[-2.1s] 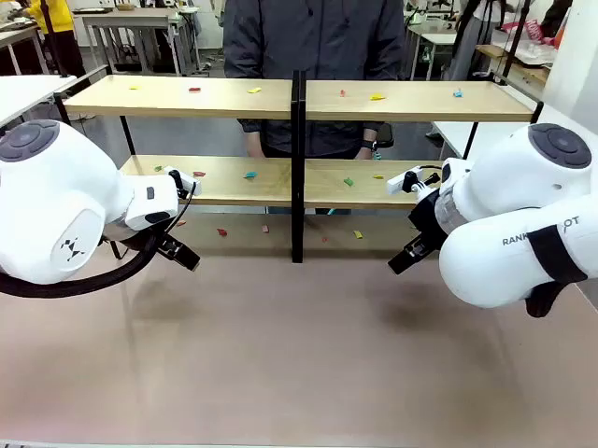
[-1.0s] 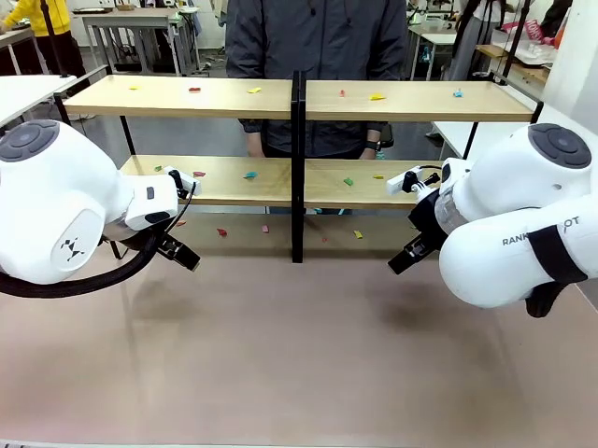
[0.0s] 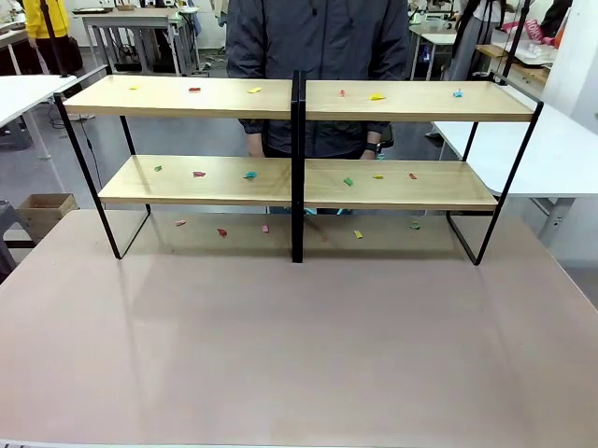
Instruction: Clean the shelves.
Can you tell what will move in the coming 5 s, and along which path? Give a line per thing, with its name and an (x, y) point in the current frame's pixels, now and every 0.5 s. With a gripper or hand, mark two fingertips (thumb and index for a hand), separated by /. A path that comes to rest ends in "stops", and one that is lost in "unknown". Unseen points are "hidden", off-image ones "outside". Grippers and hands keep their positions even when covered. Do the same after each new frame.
teal microfiber duster: (318, 207) (318, 203) (309, 136) (292, 49) (280, 5) hidden hidden (233, 6) (233, 13) stops
hand on the left: (267, 172)/(261, 183) (273, 169)/(267, 180) (284, 116)/(278, 126) (274, 41)/(268, 48) (260, 0)/(253, 4) outside (241, 7)/(231, 8) (252, 23)/(242, 26) (252, 30)/(241, 32) stops

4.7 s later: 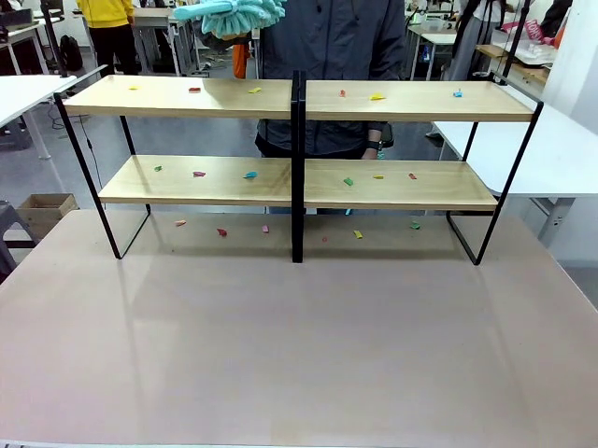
teal microfiber duster: (235, 13) (233, 17) (229, 20) (226, 22) (227, 22) (227, 21) (223, 11) (118, 9) hidden hidden hidden
teal microfiber duster: hidden hidden hidden hidden hidden hidden hidden (360, 209) (354, 209) (350, 207) (347, 202)
left gripper: outside (137, 50)/(131, 5) (162, 50)/(157, 6) (198, 52)/(195, 8) (206, 49)/(204, 8) (207, 38)/(208, 7) (203, 25)/(204, 11) outside outside outside outside
hand on the left: (249, 28)/(239, 30) (249, 32)/(239, 34) (249, 34)/(238, 36) (248, 35)/(237, 37) (249, 35)/(239, 37) (254, 39)/(241, 38) (269, 55)/(238, 42) (275, 133)/(260, 136) (274, 190)/(266, 200) (272, 203)/(263, 213) (283, 189)/(275, 199)
hand on the right: (354, 169)/(359, 181) (354, 169)/(359, 181) (355, 169)/(359, 181) (355, 170)/(360, 182) (359, 171)/(364, 183) (365, 172)/(370, 184) (373, 173)/(378, 185) (381, 172)/(386, 184) (378, 190)/(384, 201) (370, 204)/(376, 213) (368, 193)/(373, 203)

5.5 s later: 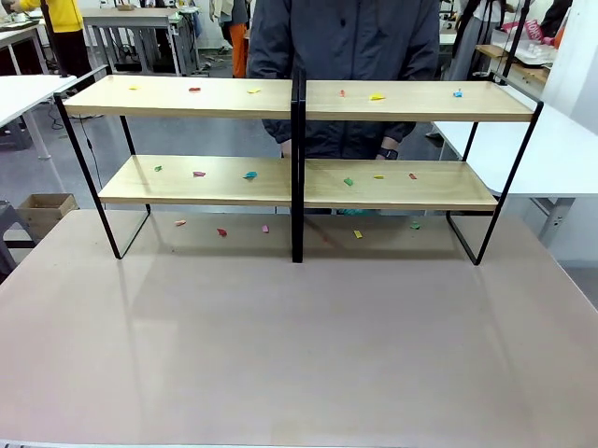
teal microfiber duster: hidden hidden hidden (220, 43) (208, 66) (196, 90) (116, 86) (67, 82) (43, 51) (19, 20) hidden
teal microfiber duster: (341, 196) (336, 167) (330, 139) (328, 125) (332, 135) (335, 145) (382, 149) (422, 152) (441, 147) (460, 142) (416, 149)
yellow paper scrap: (134, 88) (134, 88) (134, 88) (134, 88) hidden hidden hidden hidden hidden (96, 84) (96, 84)
red paper scrap: (194, 90) (194, 90) (194, 90) (194, 90) hidden hidden hidden hidden hidden (98, 226) (98, 226)
yellow paper scrap: (254, 91) (254, 91) (254, 91) (254, 91) hidden hidden hidden hidden hidden (89, 219) (89, 219)
green paper scrap: (349, 181) (349, 181) (349, 181) (349, 181) (351, 182) (352, 182) hidden hidden hidden (457, 251) (457, 251)
yellow paper scrap: (378, 176) (378, 176) (378, 176) (378, 176) (378, 176) (378, 176) hidden hidden hidden (454, 238) (454, 238)
red paper scrap: (412, 175) (412, 175) (412, 175) (412, 175) (412, 175) (412, 175) (412, 175) hidden hidden (457, 229) (457, 229)
left gripper: outside outside outside (188, 79)/(196, 69) (178, 104)/(187, 96) (169, 130)/(178, 122) (91, 135)/(101, 128) (33, 116)/(43, 109) outside outside outside
hand on the left: (303, 166)/(295, 176) (308, 130)/(302, 140) (314, 94)/(309, 104) (319, 75)/(315, 84) (326, 80)/(321, 90) (333, 86)/(327, 95) (363, 112)/(355, 125) (398, 121)/(391, 130) (401, 121)/(392, 129) (404, 121)/(394, 127) (372, 132)/(362, 140)
hand on the right: (368, 172)/(373, 184) (371, 171)/(376, 183) (375, 171)/(379, 183) stops

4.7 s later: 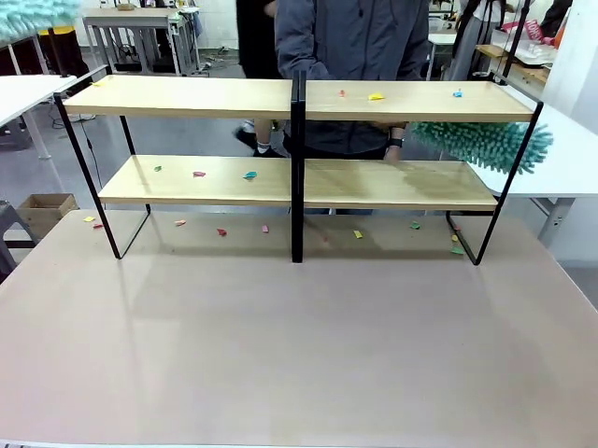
teal microfiber duster: (9, 7) hidden hidden hidden hidden (28, 14) (42, 60) (27, 47) (23, 32) (29, 32) (12, 3)
teal microfiber duster: (467, 140) (383, 155) (332, 163) hidden hidden (266, 196) (278, 191) (301, 165) (312, 95) (321, 23) (318, 44)
hand on the left: (406, 121)/(395, 127) (349, 139)/(340, 149) (306, 160)/(298, 172) (282, 187)/(273, 197) (267, 203)/(259, 212) (263, 173)/(255, 183) (280, 161)/(273, 172) (289, 123)/(282, 134) (288, 56)/(282, 70) (296, 11)/(290, 27) (321, 21)/(312, 32)
hand on the right: (379, 167)/(384, 179) (375, 168)/(379, 180) (372, 176)/(377, 187) (371, 192)/(378, 203) (372, 203)/(379, 213) (367, 177)/(372, 189) (359, 170)/(363, 182) (379, 171)/(384, 183) (383, 172)/(388, 184) stops

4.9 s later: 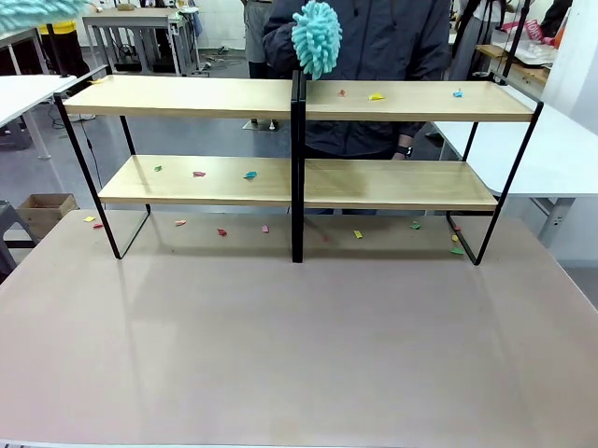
teal microfiber duster: (14, 2) (2, 7) (0, 7) (11, 13) (48, 19) (86, 65) (85, 70) (78, 66) (69, 57) (59, 46) (46, 42)
teal microfiber duster: (316, 39) (325, 65) (372, 68) (435, 68) (473, 66) (473, 32) (397, 119) (310, 192) (265, 194) hidden hidden
yellow paper scrap: (96, 82) (96, 82) (96, 82) (96, 82) (96, 82) hidden hidden hidden hidden (135, 173) (135, 173)
orange paper scrap: (342, 93) (342, 93) hidden hidden (499, 245) stops
yellow paper scrap: (377, 97) (377, 97) hidden hidden (525, 217) (523, 224) stops
blue paper scrap: (458, 93) (458, 93) (458, 93) hidden (520, 227) stops
left gripper: outside outside outside outside (1, 42)/(8, 35) (43, 90)/(52, 85) (45, 98)/(54, 93) (38, 96)/(46, 91) (33, 90)/(42, 85) (24, 79)/(33, 74) (18, 76)/(26, 71)
hand on the left: (316, 19)/(307, 30) (341, 28)/(332, 39) (364, 35)/(354, 55) (411, 42)/(401, 60) (433, 40)/(430, 54) (422, 32)/(417, 47) (364, 103)/(357, 116) (298, 161)/(290, 171) (263, 171)/(255, 181) (267, 189)/(259, 199) (272, 191)/(264, 200)
hand on the right: (384, 173)/(389, 185) (383, 173)/(388, 185) (384, 173)/(389, 185) (386, 173)/(390, 185) (387, 172)/(392, 184) (386, 171)/(390, 183) (383, 171)/(388, 183) (377, 173)/(382, 185) (370, 176)/(374, 188) (371, 190)/(377, 201) (373, 195)/(380, 205)

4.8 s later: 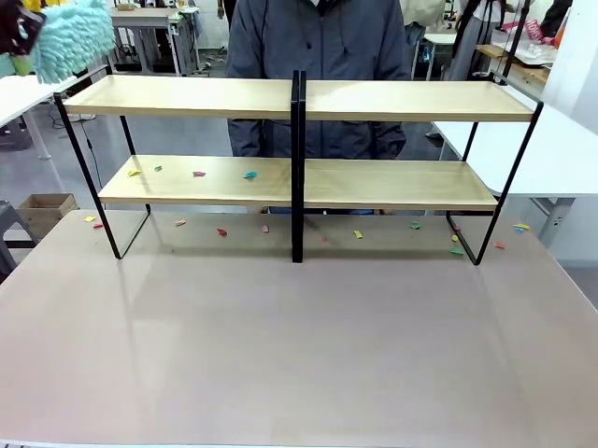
teal microfiber duster: (54, 45) (35, 39) (16, 22) (5, 9) (6, 21) (10, 28) (13, 34) (81, 182) (105, 269) (144, 285) (189, 293)
teal microfiber duster: hidden hidden (294, 167) (311, 157) (325, 196) (356, 202) (387, 208) (439, 209) (440, 207) (396, 201) (342, 195)
green paper scrap: (457, 251) (457, 251) (457, 251) (457, 251) (457, 251) (457, 251) (457, 251) (466, 254) stops
small orange-red paper scrap: (324, 240) (324, 240) (324, 240) (324, 240) (324, 240) hidden hidden hidden hidden hidden (466, 238)
yellow paper scrap: (358, 234) (358, 234) (358, 234) (358, 234) (358, 234) hidden hidden hidden hidden hidden (461, 231)
green paper scrap: (415, 226) (415, 226) (415, 226) (415, 226) (415, 226) (415, 226) (415, 226) (477, 217) stops
left gripper: (18, 76)/(26, 71) outside outside outside outside outside outside outside outside outside (149, 324)/(160, 317)
hand on the left: (270, 203)/(262, 212) (275, 173)/(267, 183) (285, 126)/(277, 137) (305, 109)/(297, 118) (332, 152)/(323, 158) (360, 154)/(351, 161) (389, 156)/(380, 165) (413, 156)/(407, 164) (409, 155)/(402, 163) (371, 156)/(363, 165) (324, 157)/(317, 167)
hand on the right: (376, 203)/(383, 212) (370, 184)/(375, 196) (375, 172)/(380, 184) (394, 170)/(399, 182) (403, 169)/(408, 181) (405, 168)/(409, 180) (406, 167)/(411, 179) (406, 167)/(411, 179) (406, 168)/(410, 180) stops

